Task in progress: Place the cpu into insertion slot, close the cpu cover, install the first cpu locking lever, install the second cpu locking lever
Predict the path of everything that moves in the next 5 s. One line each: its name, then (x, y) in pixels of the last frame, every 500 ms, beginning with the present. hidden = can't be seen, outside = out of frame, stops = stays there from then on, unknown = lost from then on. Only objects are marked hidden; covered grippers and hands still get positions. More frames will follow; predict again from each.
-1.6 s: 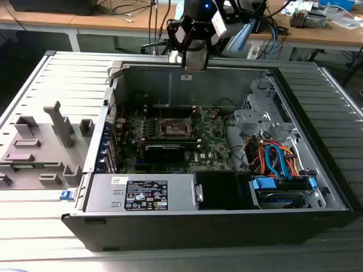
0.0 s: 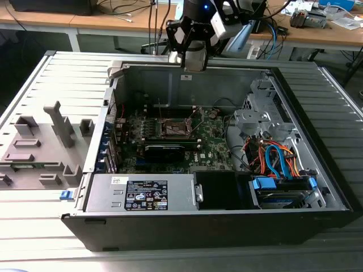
silver square CPU: (195, 66) (194, 66) (193, 67) (192, 67) (192, 68) (192, 69) (192, 69) (192, 69) (191, 70) stops

